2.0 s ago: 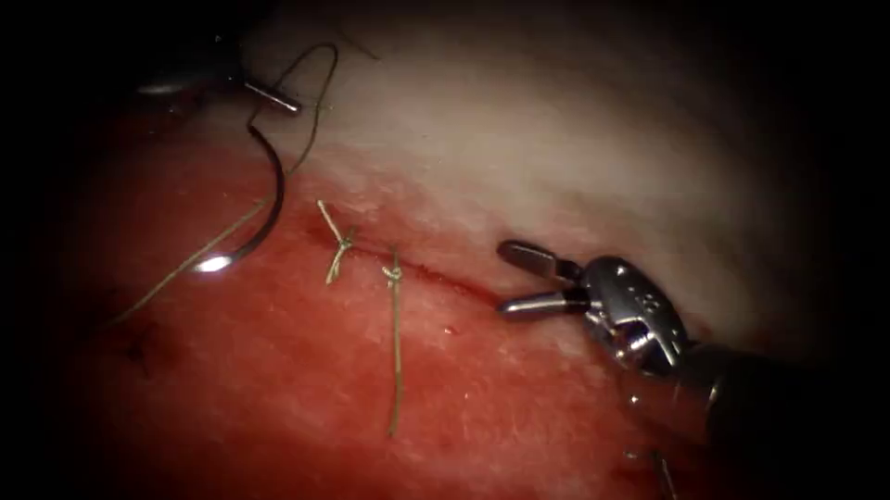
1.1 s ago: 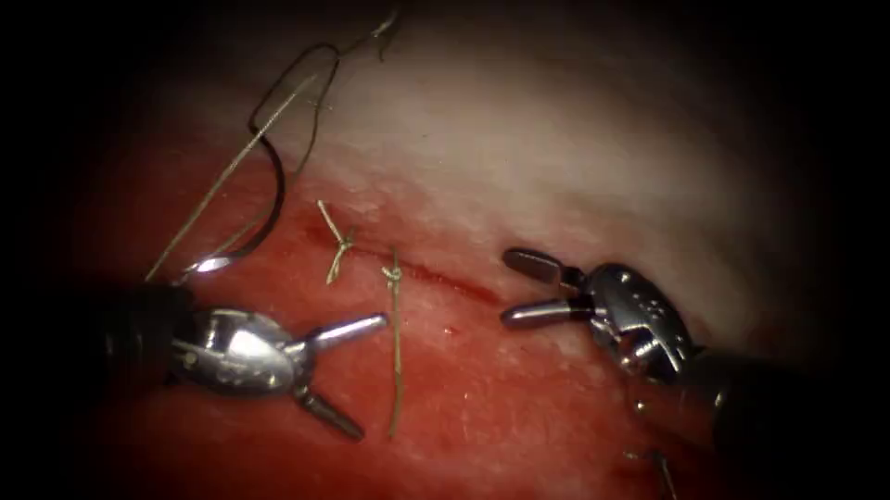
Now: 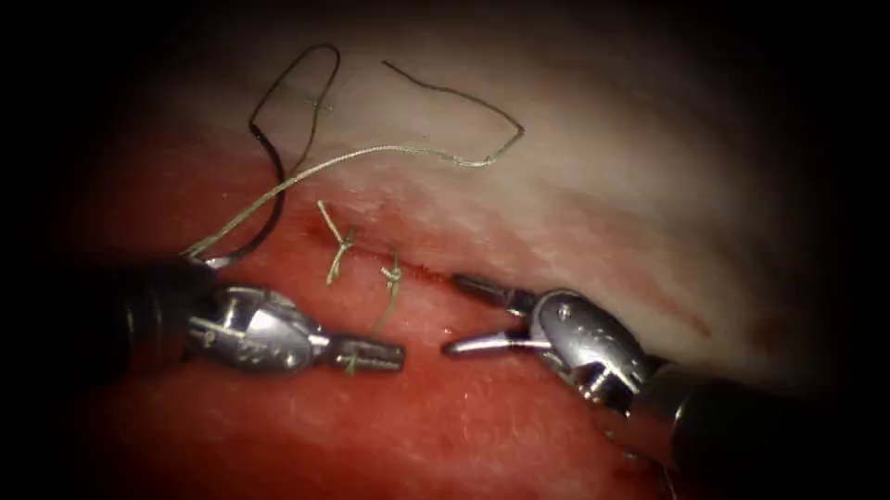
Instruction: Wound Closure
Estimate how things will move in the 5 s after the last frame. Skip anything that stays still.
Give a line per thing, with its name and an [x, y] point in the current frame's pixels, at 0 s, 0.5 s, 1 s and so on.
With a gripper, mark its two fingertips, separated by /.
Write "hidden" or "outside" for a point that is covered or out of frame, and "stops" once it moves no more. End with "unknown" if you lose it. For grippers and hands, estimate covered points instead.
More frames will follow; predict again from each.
long green suture thread: [334, 161] [331, 146] [351, 175] [367, 199] [367, 200] [367, 212] [357, 236] [337, 248] stops
short green suture tail: [367, 340] [352, 315] [358, 323] [363, 330] [362, 334] [331, 348] [239, 320] [124, 206] [121, 125] [154, 131] [173, 126]
left gripper: [405, 351]/[402, 365] [392, 324]/[389, 340] [404, 331]/[402, 348] [414, 339]/[411, 355] [413, 345]/[411, 361] [386, 354]/[383, 370] [301, 319]/[298, 336] [193, 212]/[189, 227] [165, 125]/[165, 143] [145, 147]/[148, 175] [211, 203]/[214, 262]
right gripper: [453, 281]/[442, 349] [371, 271]/[364, 340] [343, 257]/[344, 327] [319, 250]/[325, 314] [313, 268]/[316, 301] [356, 283]/[354, 322] [440, 281]/[432, 359] [475, 262]/[463, 342] stops

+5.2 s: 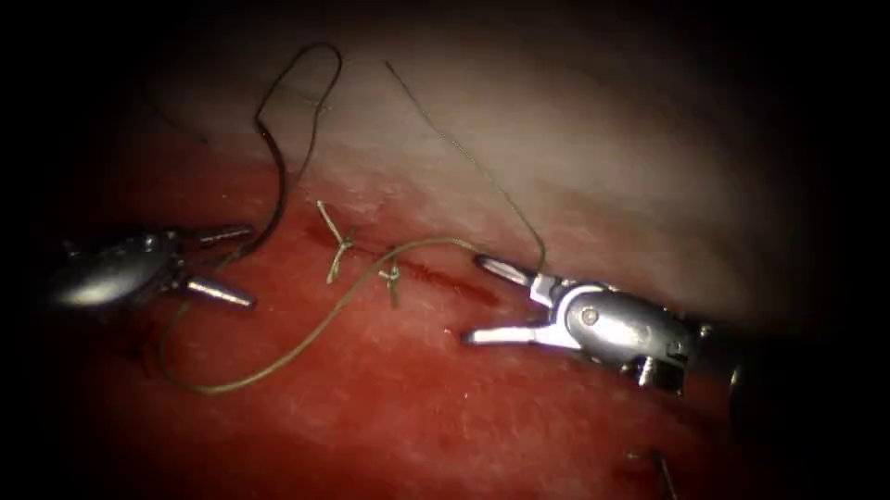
curved suture needle: [271, 212] [275, 203] [271, 189] [266, 174] [266, 170] [268, 171] [285, 171] [348, 181] [405, 193] [419, 208] [434, 215]
long green suture thread: [334, 250] [335, 253] [333, 245] [331, 237] [331, 228] [335, 223] [361, 174] [381, 201] [401, 225] [420, 235] [432, 239]
left gripper: [253, 229]/[254, 303] [264, 232]/[269, 292] [256, 216]/[264, 275] [247, 198]/[257, 257] [237, 180]/[252, 242] [237, 187]/[251, 244] [242, 207]/[241, 223] [304, 217]/[308, 235] [359, 226]/[367, 247] [370, 237]/[379, 258] [373, 240]/[383, 269]
right gripper: [474, 258]/[463, 336] [468, 258]/[454, 335] [458, 263]/[444, 340] [448, 268]/[433, 346] [438, 274]/[422, 351] [431, 279]/[414, 356] [438, 273]/[419, 350] [486, 229]/[455, 302] [517, 180]/[472, 248] [439, 115]/[388, 172] [441, 120]/[399, 156]

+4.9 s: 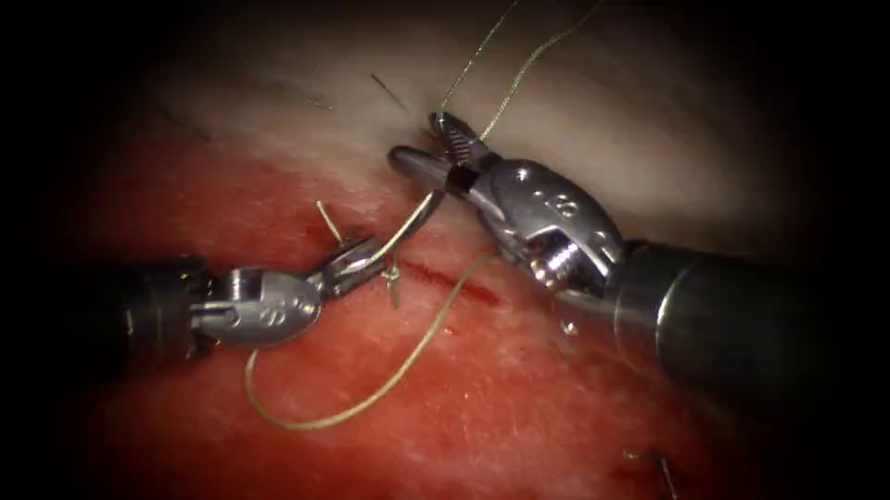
curved suture needle: [427, 211] [482, 240] [526, 252] [564, 253] [581, 248] [567, 233] [583, 244] [599, 254] [631, 296] [505, 286] [420, 262]
long green suture thread: [426, 236] [474, 259] [517, 267] [555, 264] [575, 260] [565, 253] [541, 229] [517, 206] [590, 193] [584, 188] [552, 191]
left gripper: [377, 242]/[385, 264] [347, 229]/[365, 301] [354, 250]/[367, 338] [386, 293]/[383, 375] [432, 322]/[424, 411] [499, 329]/[502, 447] [479, 304]/[480, 369] [459, 279]/[458, 292] [519, 232]/[518, 265] [396, 151]/[392, 272] [379, 209]/[360, 322]
right gripper: [434, 117]/[389, 154] [489, 143]/[464, 170] [523, 153]/[507, 179] [541, 152]/[530, 183] [551, 147]/[542, 182] [548, 137]/[537, 171] [571, 151]/[560, 185] [594, 165]/[584, 200] [639, 198]/[631, 236] [508, 179]/[504, 213] [411, 168]/[408, 204]

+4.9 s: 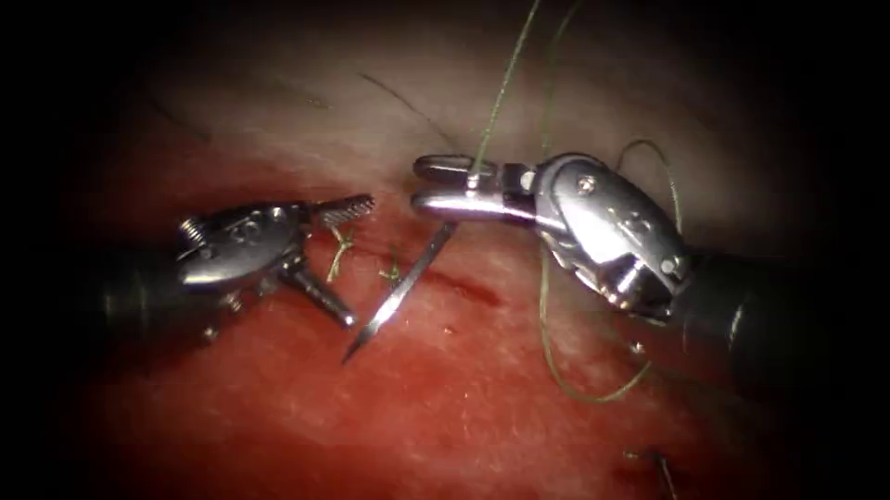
curved suture needle: [423, 262] [408, 261] [397, 262] [398, 275] [401, 281] [406, 287] [407, 286] [478, 250] [476, 211] [473, 193] [463, 189]
long green suture thread: [553, 192] [546, 189] [539, 187] [537, 187] [528, 184] [517, 183] [526, 167] [585, 167] [578, 150] [581, 144] [572, 149]
left gripper: [374, 203]/[353, 322] [400, 232]/[388, 322] [422, 264]/[417, 321] [428, 296]/[427, 316] [446, 295]/[445, 314] [452, 290]/[451, 310] [455, 287]/[453, 308] [398, 193]/[406, 324] [456, 335]/[451, 375] [455, 315]/[453, 343] [439, 310]/[437, 343]
right gripper: [414, 167]/[412, 203] [397, 172]/[395, 210] [383, 183]/[381, 221] [379, 199]/[378, 251] [386, 166]/[370, 269] [434, 164]/[410, 256] [402, 199]/[385, 233] [474, 175]/[462, 206] [464, 144]/[458, 175] [466, 139]/[458, 168] [455, 143]/[447, 171]

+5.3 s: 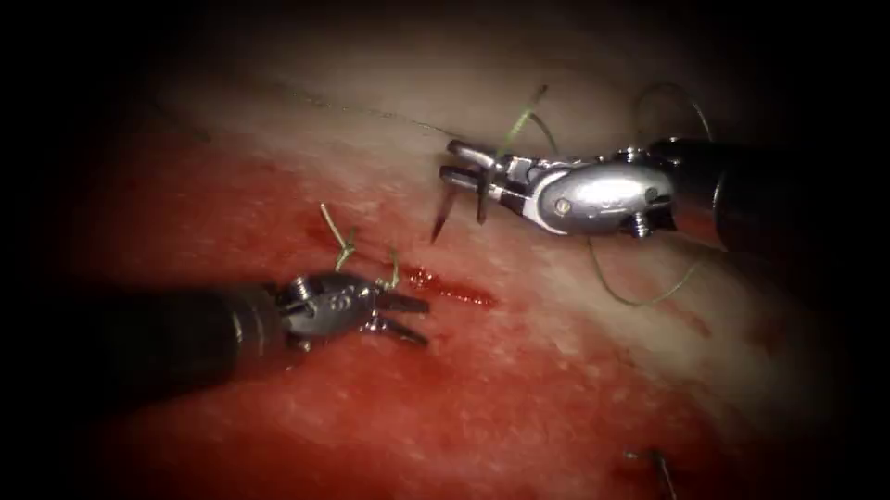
curved suture needle: [458, 186] [451, 198] [438, 221] [442, 238] [446, 259] [435, 278] [420, 296] [420, 290] [416, 286] [408, 292] [410, 294]
long green suture thread: [566, 151] [563, 156] [553, 160] [553, 164] [555, 166] [559, 171] [563, 176] [562, 180] [563, 185] stops
left gripper: [430, 307]/[427, 343] [424, 306]/[421, 351] [420, 303]/[418, 356] [418, 299]/[414, 357] [415, 297]/[412, 357] [412, 297]/[410, 358] [409, 297]/[409, 360] [409, 297]/[410, 361] [407, 299]/[409, 363] stops
right gripper: [449, 146]/[441, 172] [438, 161]/[431, 186] [421, 180]/[415, 204] [423, 194]/[416, 217] [423, 211]/[417, 235] [412, 231]/[405, 256] [399, 251]/[391, 278] [400, 246]/[391, 276] [398, 243]/[387, 273] [390, 249]/[380, 280] [395, 253]/[383, 283]

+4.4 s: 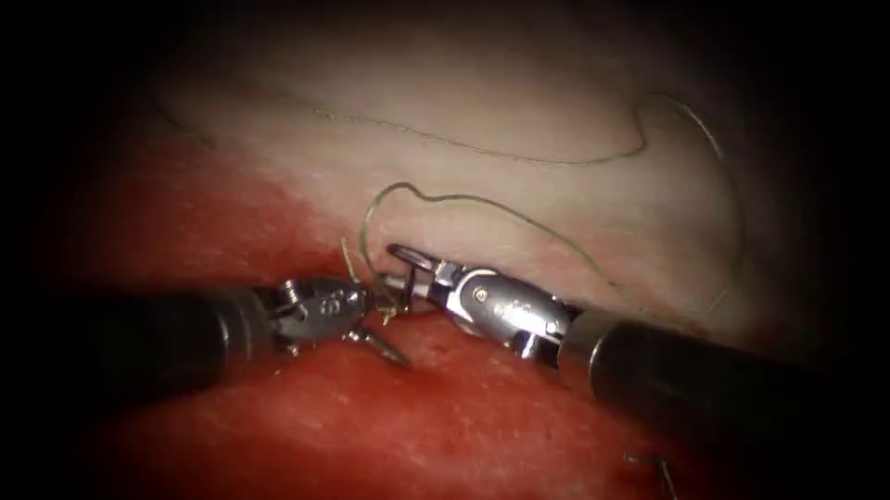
curved suture needle: [407, 292] [410, 294] [412, 296] [417, 299] [421, 301] [417, 302] [409, 319] [417, 330] [445, 297] [465, 259] [468, 249]
long green suture thread: [556, 187] [560, 189] [564, 191] [572, 190] [579, 189] [576, 191] [568, 207] [560, 212] [546, 175] [552, 148] [553, 143]
left gripper: [405, 301]/[409, 365] [404, 305]/[407, 366] [403, 308]/[404, 368] [400, 313]/[398, 373] [397, 336]/[394, 378] [399, 365]/[399, 378] [401, 366]/[399, 379] [404, 364]/[402, 380] [413, 359]/[412, 382] [429, 351]/[429, 378] [431, 349]/[431, 378]
right gripper: [389, 249]/[380, 279] [394, 252]/[383, 282] [399, 256]/[385, 285] [405, 258]/[392, 287] [410, 259]/[398, 288] [406, 259]/[394, 288] [395, 288]/[387, 313] [397, 312]/[395, 332] [417, 275]/[414, 299] [433, 238]/[431, 263] [433, 227]/[432, 253]

